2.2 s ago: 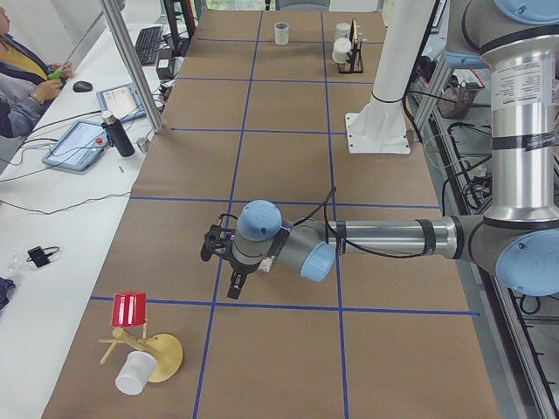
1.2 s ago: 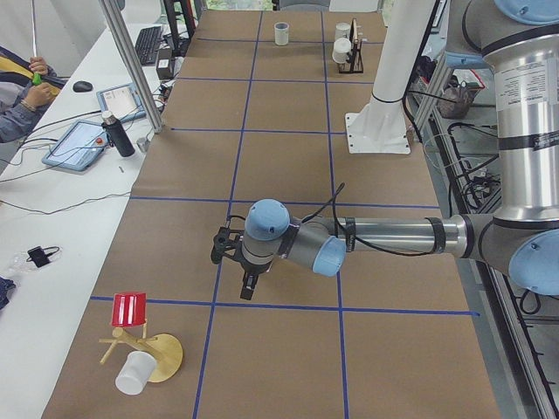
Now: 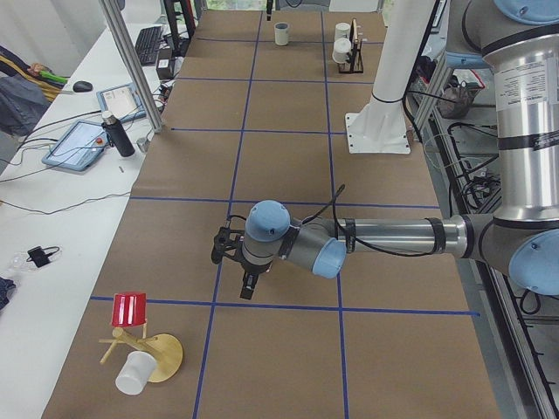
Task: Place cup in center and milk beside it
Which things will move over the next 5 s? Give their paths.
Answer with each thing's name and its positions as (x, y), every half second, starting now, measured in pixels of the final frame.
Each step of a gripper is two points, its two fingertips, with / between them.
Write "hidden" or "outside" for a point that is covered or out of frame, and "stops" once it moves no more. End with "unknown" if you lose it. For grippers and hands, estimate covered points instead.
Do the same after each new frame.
white cup: (281, 34) (281, 34) (281, 34) (282, 34) (278, 43) (268, 62) (259, 80) (252, 98) (249, 116) (248, 120) (248, 120)
robot's left gripper: (246, 292)/(254, 262) (246, 291)/(254, 261) (246, 292)/(254, 262) (246, 292)/(254, 262) (246, 292)/(254, 262) (247, 294)/(254, 264) (247, 296)/(255, 266) (248, 297)/(255, 267) (244, 293)/(252, 263) (230, 263)/(235, 234) (241, 241)/(246, 216)
robot's right gripper: (271, 21)/(272, 15) (282, 23)/(283, 17) (286, 28)/(286, 22) (285, 29)/(286, 26) (279, 22)/(280, 20) (265, 20)/(265, 17) (259, 59)/(259, 55) (254, 94)/(254, 90) (251, 107)/(252, 102) (242, 97)/(246, 87) (248, 80)/(252, 71)

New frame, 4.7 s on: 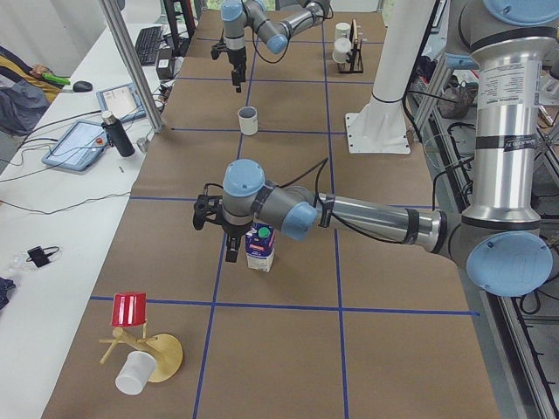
blue and white milk carton: (260, 248) (260, 248) (260, 248) (260, 246) (260, 233) (255, 181) (250, 129) stops
robot's left gripper: (232, 253)/(236, 225) (244, 239)/(250, 214) (250, 240)/(258, 217) (255, 248)/(263, 227) (257, 230)/(262, 219) (237, 161)/(240, 152) (248, 121)/(249, 113) (248, 105)/(249, 98) (247, 108)/(250, 97) (248, 109)/(252, 95) (244, 136)/(250, 122)
robot's right gripper: (242, 90)/(246, 81) (250, 79)/(254, 70) (252, 79)/(256, 69) (253, 79)/(257, 70) (257, 69)/(260, 61) (263, 51)/(264, 43) (268, 42)/(268, 33) (270, 39)/(269, 30) (269, 39)/(269, 29) (269, 38)/(269, 29) (269, 30)/(268, 21)

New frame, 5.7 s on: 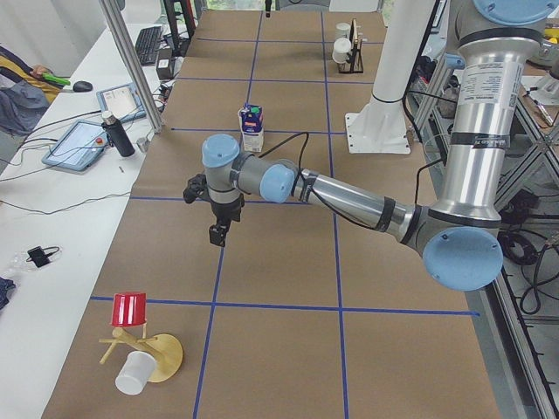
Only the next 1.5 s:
robot's left gripper: (223, 243)/(237, 220) (227, 275)/(240, 248) (226, 272)/(237, 246) (222, 265)/(234, 239)

